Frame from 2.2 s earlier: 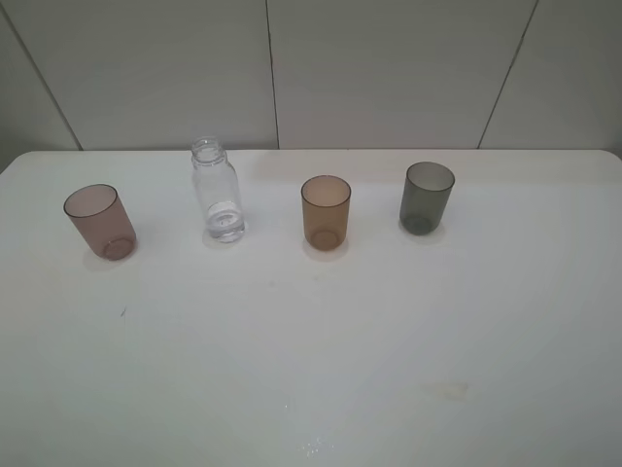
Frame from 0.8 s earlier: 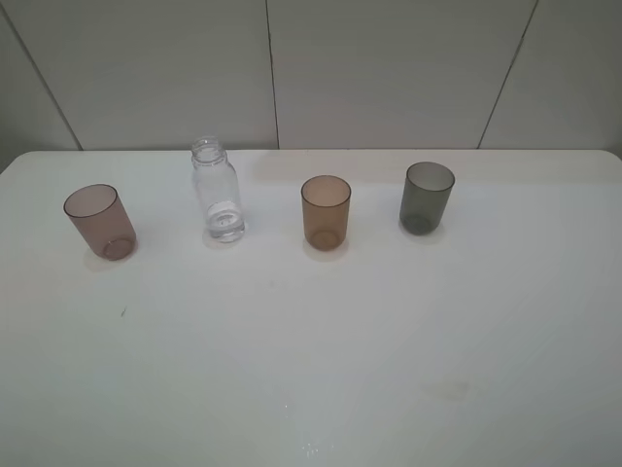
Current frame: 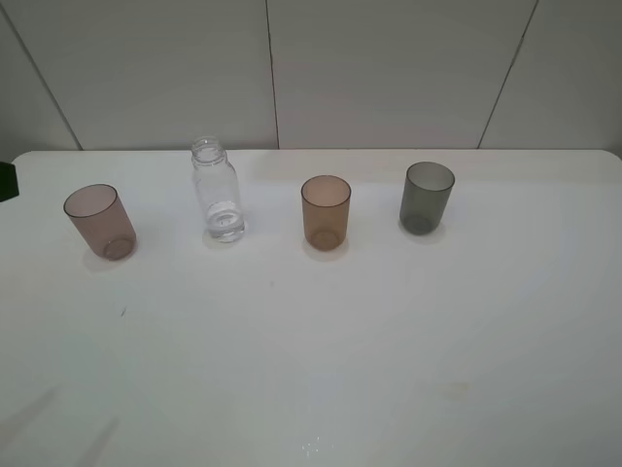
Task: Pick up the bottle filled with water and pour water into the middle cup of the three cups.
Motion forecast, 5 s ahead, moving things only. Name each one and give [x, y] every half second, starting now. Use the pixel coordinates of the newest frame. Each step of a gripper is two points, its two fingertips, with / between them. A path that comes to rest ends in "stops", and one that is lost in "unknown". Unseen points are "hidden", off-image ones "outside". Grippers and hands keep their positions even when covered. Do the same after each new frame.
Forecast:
black robot gripper: [0, 161]/[17, 180] [0, 148]/[89, 173] [78, 203]/[170, 232] [142, 216]/[208, 232] [151, 227]/[213, 244] [162, 214]/[224, 230] [166, 207]/[228, 223] [166, 201]/[225, 217] [177, 185]/[234, 200] [193, 180]/[248, 193] [196, 182]/[250, 194]

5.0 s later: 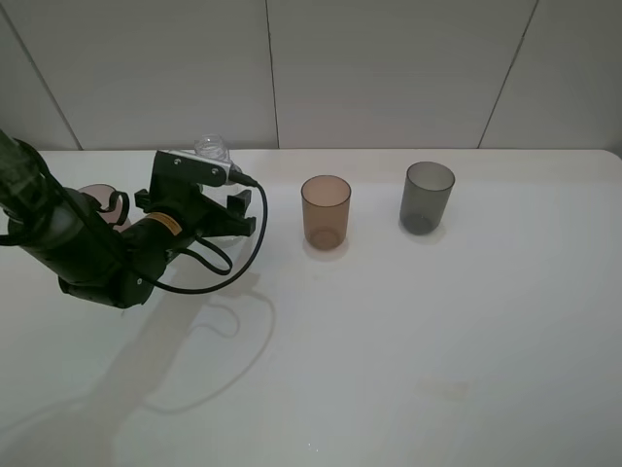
clear plastic bottle: [222, 190] [220, 189] [219, 182] [218, 176] [218, 165] [228, 150] [250, 164] [233, 173] [242, 168] [238, 164] [240, 157]
black robot gripper: [196, 182]/[250, 195] [198, 178]/[250, 189] [198, 172]/[248, 182] [197, 165]/[246, 175] [198, 154]/[244, 166] [213, 134]/[251, 159] [246, 143]/[270, 181] [240, 151]/[245, 197] [251, 145]/[251, 191] [251, 141]/[246, 188] [254, 136]/[245, 183]

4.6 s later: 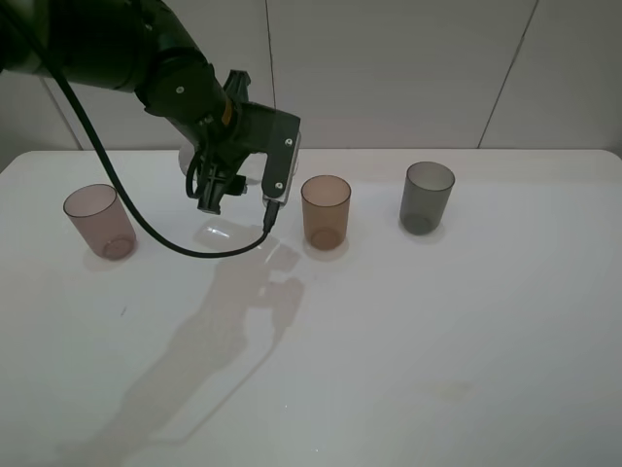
clear plastic bottle: [237, 162] [241, 155] [249, 152] [262, 149] [266, 143] [265, 138] [266, 134] [270, 131] [273, 127] [277, 123] [282, 117]
black robot gripper: [251, 140]/[244, 187] [256, 135]/[246, 181] [266, 134]/[252, 180] [282, 131]/[263, 176] [290, 126]/[265, 169] [291, 121]/[262, 163] [293, 117]/[262, 160] [299, 113]/[265, 157] [304, 108]/[267, 154] [309, 102]/[268, 150] [315, 97]/[270, 146]

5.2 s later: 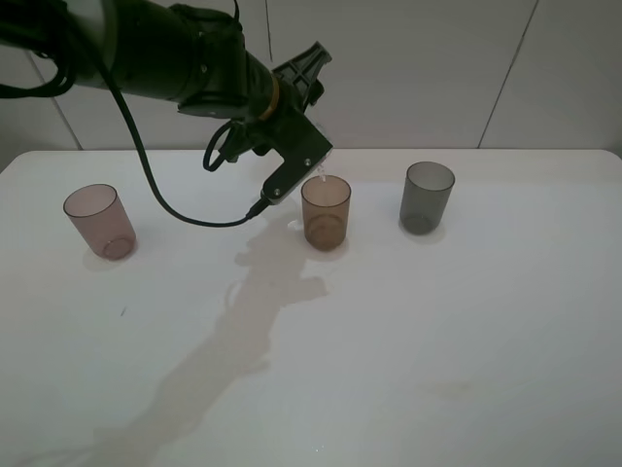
clear plastic bottle: [284, 115] [287, 108] [289, 102] [290, 98] [291, 97] [294, 103] [282, 109] [263, 125] [245, 149] [228, 174] [220, 187]
black robot gripper: [317, 95]/[270, 144] [321, 93]/[272, 139] [325, 91]/[271, 133] [326, 90]/[271, 129] [326, 90]/[271, 127] [329, 91]/[276, 133] [297, 86]/[287, 132] [260, 101]/[284, 140] [235, 131]/[269, 159] [210, 162]/[254, 178] [196, 163]/[248, 174]

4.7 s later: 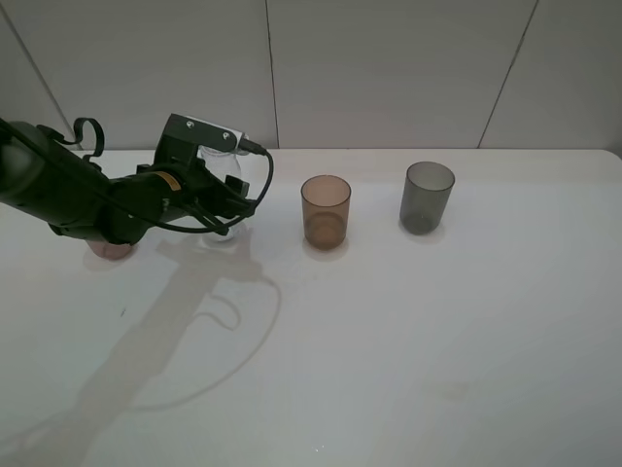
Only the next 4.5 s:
black robot gripper: [199, 175]/[247, 186] [194, 154]/[248, 165] [189, 133]/[249, 144] [139, 59]/[222, 76] outside outside outside outside outside outside

